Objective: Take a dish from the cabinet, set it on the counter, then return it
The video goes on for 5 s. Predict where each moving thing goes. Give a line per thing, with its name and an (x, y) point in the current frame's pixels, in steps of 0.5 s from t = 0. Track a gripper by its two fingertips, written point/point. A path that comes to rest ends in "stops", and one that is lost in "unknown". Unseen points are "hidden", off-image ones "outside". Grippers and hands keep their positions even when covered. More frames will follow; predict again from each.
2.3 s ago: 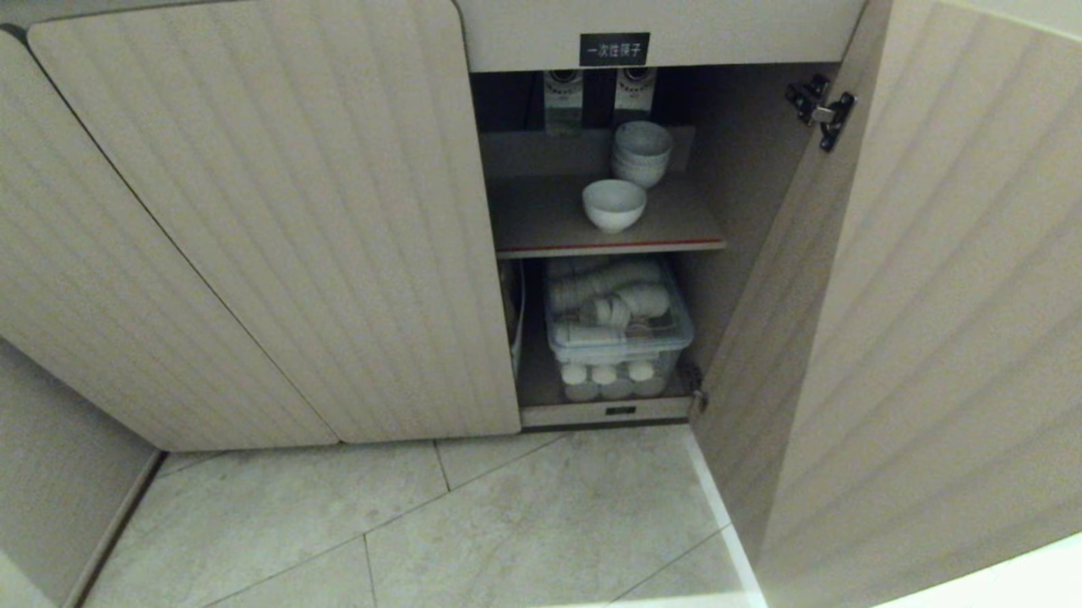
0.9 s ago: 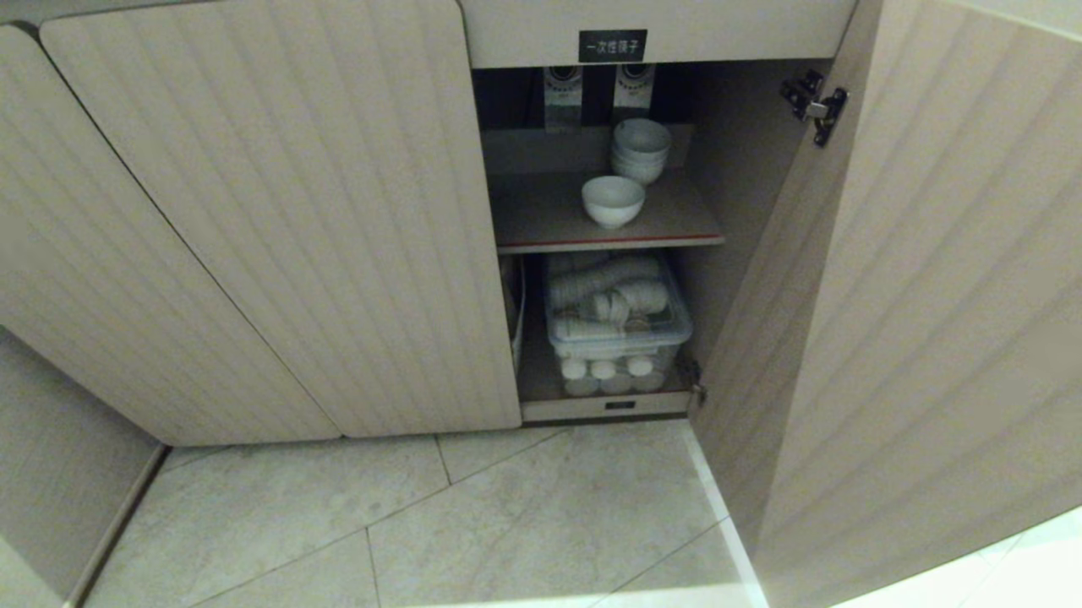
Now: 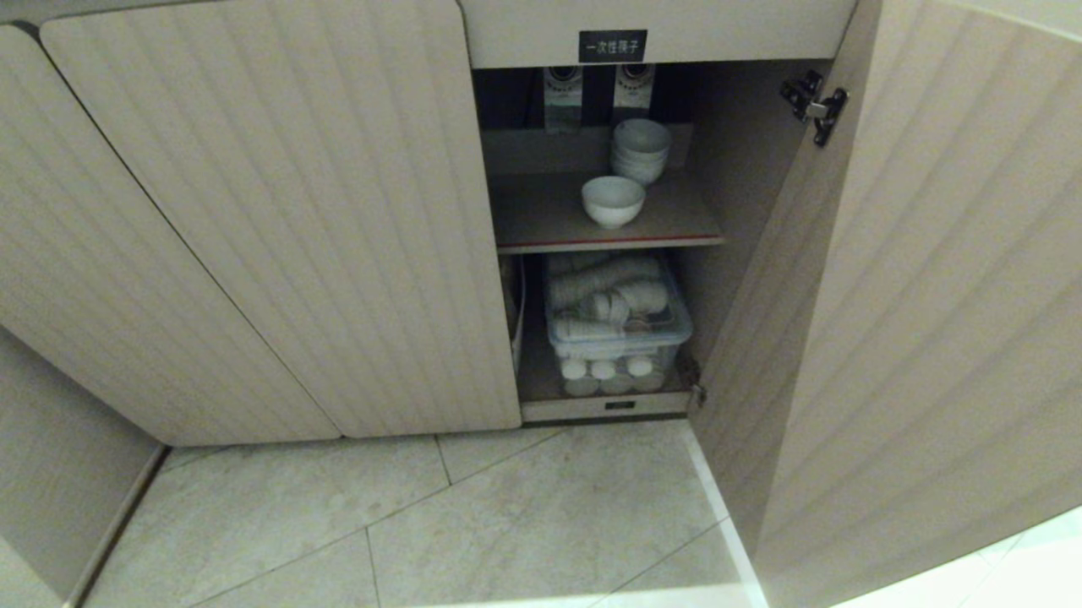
robot's right gripper: outside outside outside outside outside outside outside outside outside outside (1065, 368)/(1066, 369)

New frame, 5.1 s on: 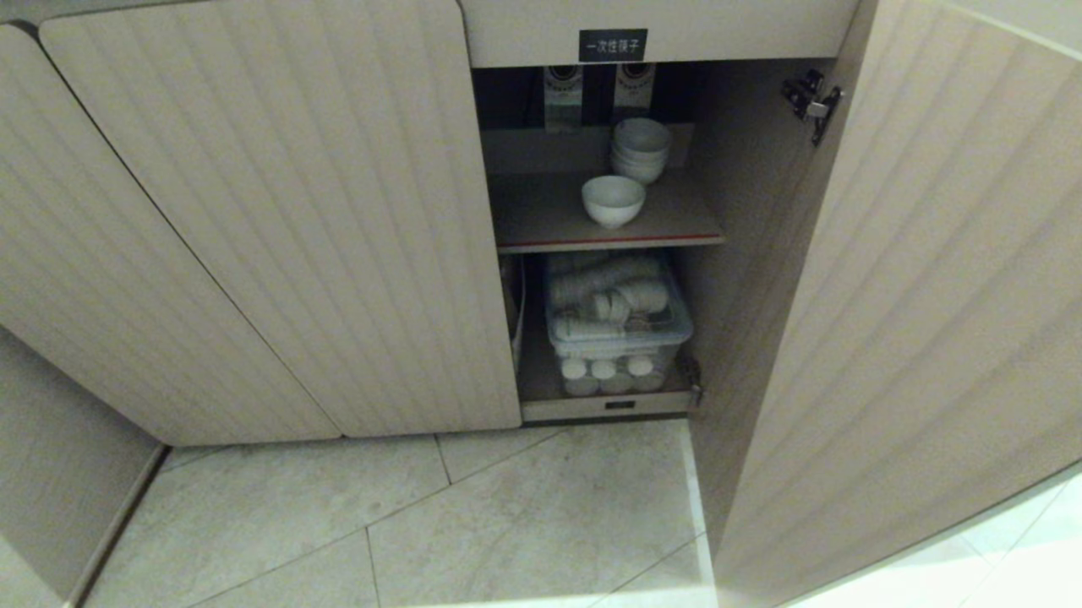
beige ribbed cabinet door: (908, 299) (902, 295) (893, 288) (885, 282) (869, 279) (847, 276) (816, 272) (742, 258) (703, 237) (688, 226) (673, 216)
robot's right gripper: (1059, 366)/(1060, 367) (1017, 344)/(1017, 346) (958, 303)/(957, 305) (921, 275)/(921, 277) (896, 261)/(896, 263) (860, 273)/(861, 274) (815, 259)/(817, 260) (777, 282)/(779, 282) (771, 293)/(773, 293) (764, 279)/(766, 279) (732, 241)/(735, 242)

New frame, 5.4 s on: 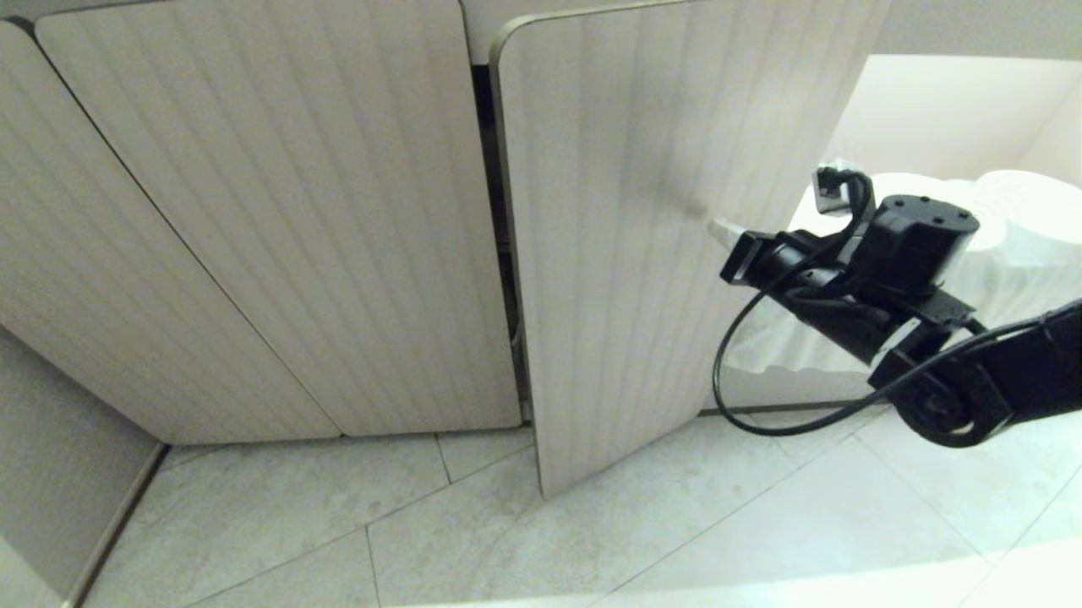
beige ribbed cabinet door: (661, 208) (653, 195) (651, 191) (651, 186) stops
robot's right gripper: (713, 225)/(716, 225) (711, 203)/(713, 204) (708, 212)/(711, 212) (724, 256)/(726, 256) (762, 301)/(765, 301) (833, 351)/(836, 351) (919, 416)/(923, 416) (967, 450)/(971, 450) (1058, 512)/(1063, 512) outside outside

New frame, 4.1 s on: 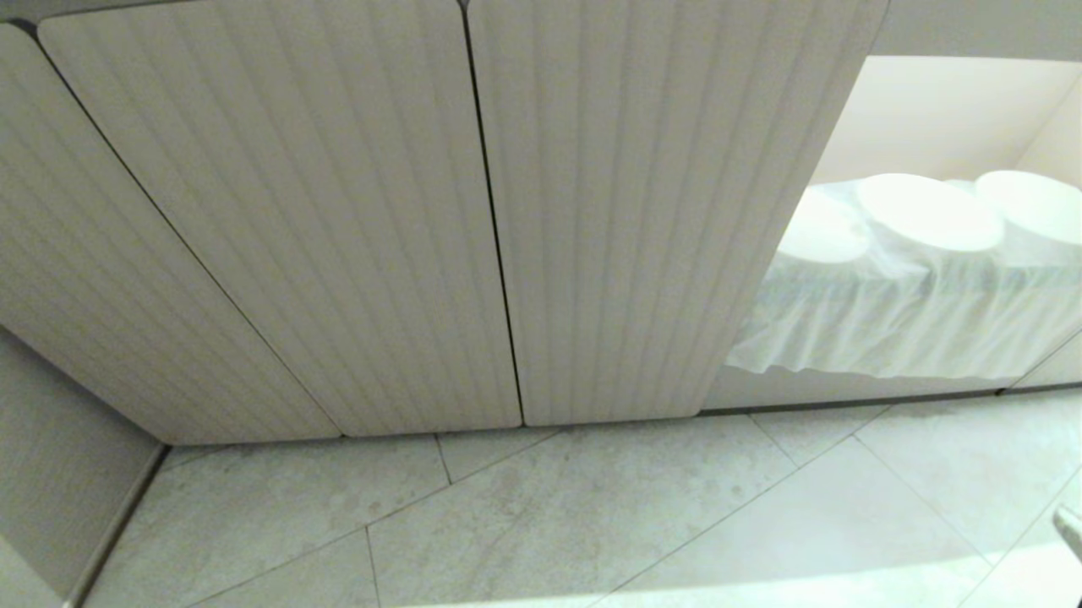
robot's right gripper: (1066, 520)/(1071, 520) outside outside outside outside outside outside stops

